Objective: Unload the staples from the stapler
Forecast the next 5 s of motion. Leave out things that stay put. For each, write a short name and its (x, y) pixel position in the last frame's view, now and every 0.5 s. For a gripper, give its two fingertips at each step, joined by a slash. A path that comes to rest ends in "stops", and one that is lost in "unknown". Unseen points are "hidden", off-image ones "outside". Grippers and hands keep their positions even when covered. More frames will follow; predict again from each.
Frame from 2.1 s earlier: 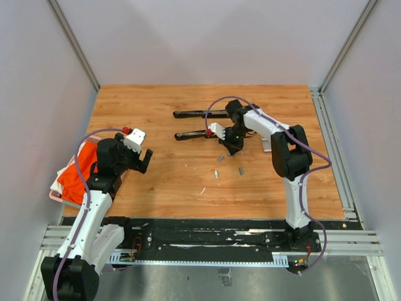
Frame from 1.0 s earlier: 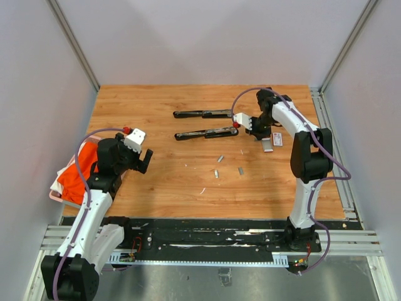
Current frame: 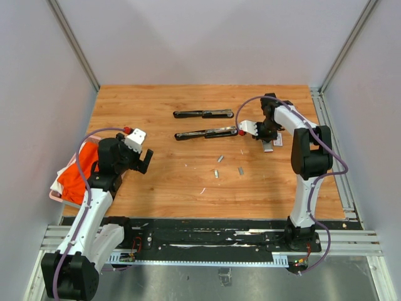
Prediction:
robot's right gripper: (267, 142)/(267, 141) (267, 141)/(267, 141) (267, 142)/(267, 140) (268, 139)/(267, 129) (268, 143)/(264, 128) (265, 143)/(262, 132) (265, 145)/(263, 135) stops

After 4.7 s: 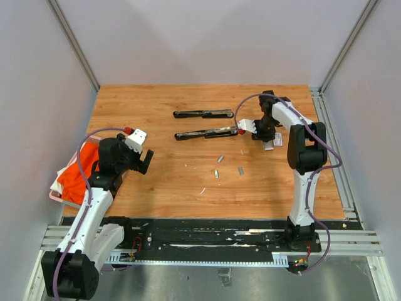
robot's right gripper: (266, 142)/(264, 135) (265, 140)/(264, 135) (264, 135)/(263, 126) (253, 154)/(259, 141) (245, 164)/(253, 157) (241, 167)/(246, 163) (240, 170)/(243, 167) (239, 169)/(242, 167) stops

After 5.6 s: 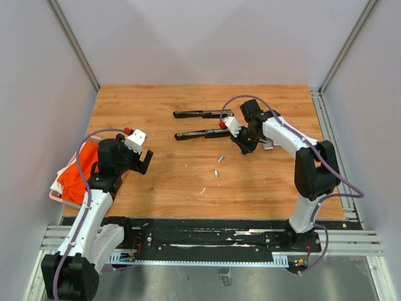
grey staple strip: (246, 154) (257, 146) (265, 139) (266, 140) (267, 142) (267, 142) (267, 142) (267, 142) (267, 142) (265, 144) (265, 145)
robot's right gripper: (244, 153)/(244, 152) (258, 141)/(258, 141) (266, 136)/(266, 135) (268, 139)/(268, 138) (267, 140)/(267, 139) (267, 140)/(267, 139) (267, 140)/(267, 140) (266, 140)/(266, 140) (266, 140)/(266, 139) (264, 142)/(264, 142) (264, 146)/(263, 136)

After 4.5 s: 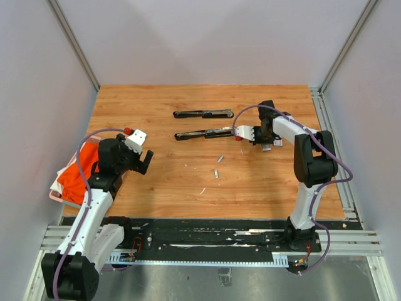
robot's right gripper: (264, 142)/(264, 142) (264, 146)/(263, 136) (264, 140)/(263, 125) (263, 146)/(262, 131) (263, 150)/(262, 135) (263, 148)/(262, 134) (264, 146)/(262, 132) (264, 143)/(261, 128) (261, 143)/(258, 125) (243, 148)/(240, 129) (223, 152)/(218, 141)

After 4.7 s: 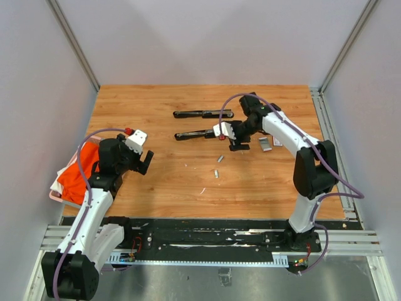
grey staple strip: (221, 159) (221, 159) (221, 159) (220, 159) (219, 158) (218, 155) (230, 146) (250, 138) (262, 141) (264, 145) (265, 145)
robot's right gripper: (233, 151)/(228, 136) (220, 156)/(215, 148) (220, 157)/(216, 152) (220, 158)/(217, 154) (218, 157)/(218, 156) (219, 156)/(218, 155) (226, 147)/(225, 146) (252, 137)/(252, 137) (263, 139)/(263, 138) (265, 144)/(265, 143) (264, 144)/(264, 144)

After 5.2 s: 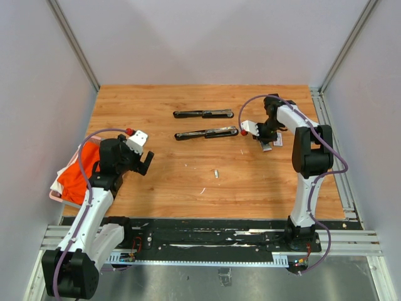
robot's right gripper: (265, 144)/(265, 143) (265, 143)/(265, 143) (265, 144)/(265, 143) (266, 143)/(264, 127) (260, 154)/(257, 136) (267, 154)/(264, 141) (268, 155)/(266, 147) (267, 155)/(265, 148) (268, 156)/(265, 146) stops

